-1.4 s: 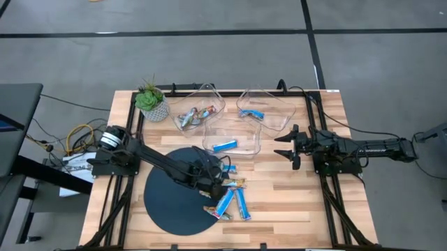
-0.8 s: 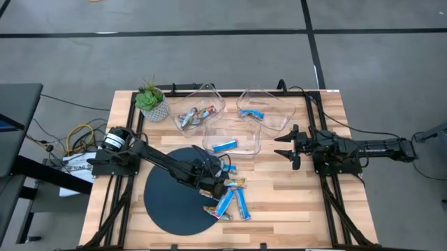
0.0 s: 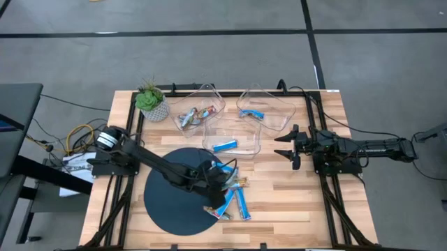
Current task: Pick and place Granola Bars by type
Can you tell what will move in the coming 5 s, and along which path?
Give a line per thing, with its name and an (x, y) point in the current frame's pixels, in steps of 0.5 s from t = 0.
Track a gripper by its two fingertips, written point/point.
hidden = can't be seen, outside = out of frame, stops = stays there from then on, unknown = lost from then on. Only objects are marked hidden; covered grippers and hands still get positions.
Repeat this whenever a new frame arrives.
silver-green granola bar: (228, 179) (232, 162) (236, 145) (238, 135) stops
robot's left gripper: (225, 184)/(226, 185) (237, 150)/(237, 151) (237, 108)/(238, 109) (237, 114)/(238, 116) (235, 134)/(235, 135) (215, 147)/(215, 149) (223, 135)/(223, 138) (235, 126)/(234, 137) (236, 127)/(235, 137) (235, 129)/(233, 138) (234, 131)/(232, 137)

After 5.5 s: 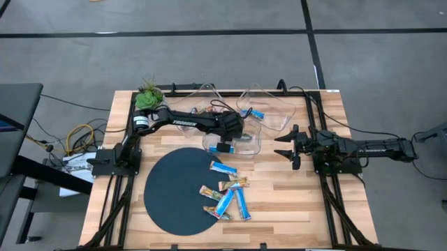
silver-green granola bar: (238, 137) (240, 133) (242, 121) (253, 106) (255, 107) (250, 113) stops
robot's left gripper: (233, 134)/(233, 136) (237, 133)/(237, 135) (232, 123)/(232, 125) (249, 101)/(249, 103) (252, 103)/(252, 105) (249, 98)/(250, 106) (243, 131)/(241, 138) (224, 174)/(221, 181) (223, 167)/(222, 174) (226, 165)/(225, 172) (227, 166)/(226, 171)

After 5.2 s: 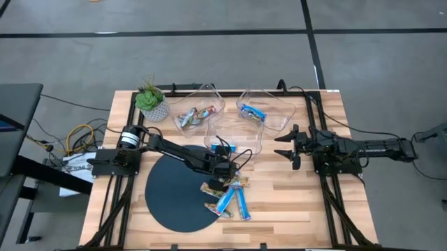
blue granola bar: (226, 172) (227, 172) (230, 148) (229, 146) (228, 143) stops
robot's left gripper: (227, 168)/(227, 170) (229, 168)/(229, 170) (229, 146)/(229, 148) (227, 127)/(227, 129) (226, 129)/(226, 133) (231, 141)/(230, 149) (228, 180)/(227, 188) (225, 195)/(228, 201) (226, 201)/(230, 208) (223, 200)/(227, 206) (222, 201)/(226, 207)

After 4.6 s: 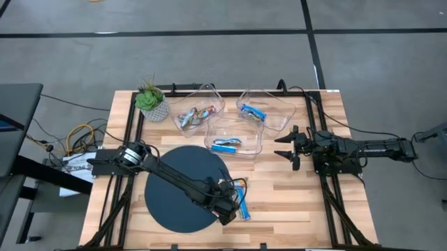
robot's left gripper: (222, 199)/(226, 205) (222, 201)/(226, 207) (224, 205)/(224, 205) (231, 208)/(231, 208) (222, 184)/(222, 184) (214, 149)/(214, 149) (185, 112)/(185, 112) (186, 105)/(186, 105) (188, 105)/(191, 108) (203, 122)/(205, 128) (208, 175)/(207, 183)

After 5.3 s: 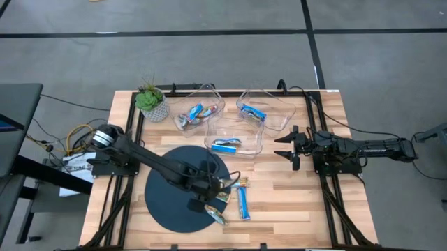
gold granola bar: (215, 193) (215, 193) (215, 193) hidden hidden (226, 172) (231, 138) (234, 140) (240, 145) stops
robot's left gripper: (214, 186)/(212, 193) (218, 190)/(216, 198) (220, 191)/(216, 201) (220, 190)/(217, 200) (222, 195)/(221, 198) (232, 178)/(232, 179) (234, 137)/(234, 138) (236, 137)/(236, 139) (238, 138)/(238, 147) (235, 170)/(233, 180) (232, 178)/(231, 187)

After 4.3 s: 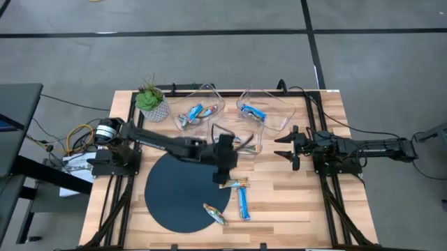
robot's left gripper: (240, 154)/(238, 164) (232, 177)/(231, 187) (231, 180)/(231, 189) (231, 180)/(230, 188) (232, 183)/(232, 185) (239, 185)/(239, 185) (234, 188)/(234, 188) (235, 187)/(235, 188) (235, 181)/(234, 192) (234, 180)/(233, 189) (233, 185)/(233, 188)

